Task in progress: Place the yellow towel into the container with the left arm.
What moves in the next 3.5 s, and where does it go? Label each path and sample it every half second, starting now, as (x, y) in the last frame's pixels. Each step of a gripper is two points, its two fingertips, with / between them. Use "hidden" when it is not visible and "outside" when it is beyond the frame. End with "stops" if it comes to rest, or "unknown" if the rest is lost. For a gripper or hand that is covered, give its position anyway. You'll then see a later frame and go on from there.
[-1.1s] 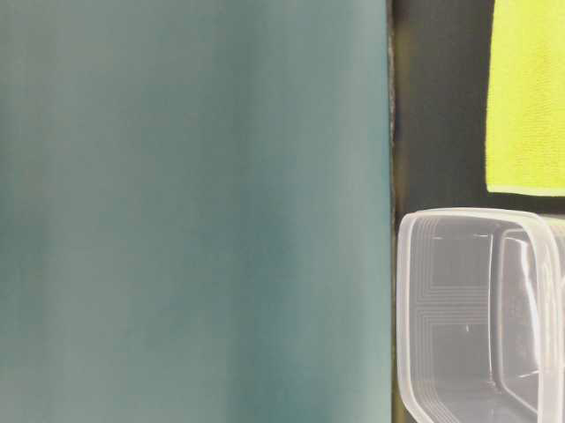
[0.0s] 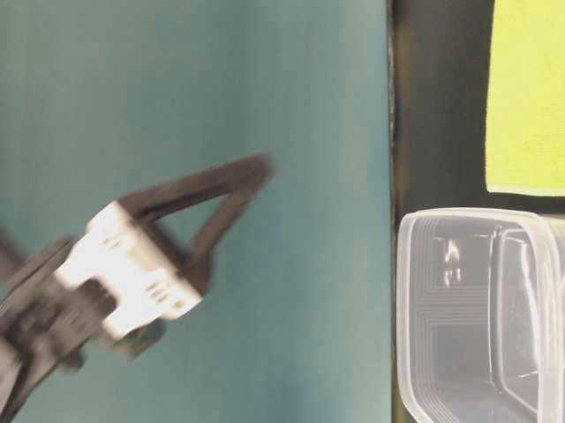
yellow towel: (530, 95) (530, 95) (440, 105) (351, 115) (314, 171) (360, 298) (401, 324) (489, 334)
black and white gripper: (267, 159)/(272, 167) (477, 44)/(484, 60) (392, 72)/(398, 85) (308, 101)/(313, 110) (275, 170)/(280, 176) (326, 303)/(330, 309) (354, 327)/(362, 336) (368, 323)/(396, 344)

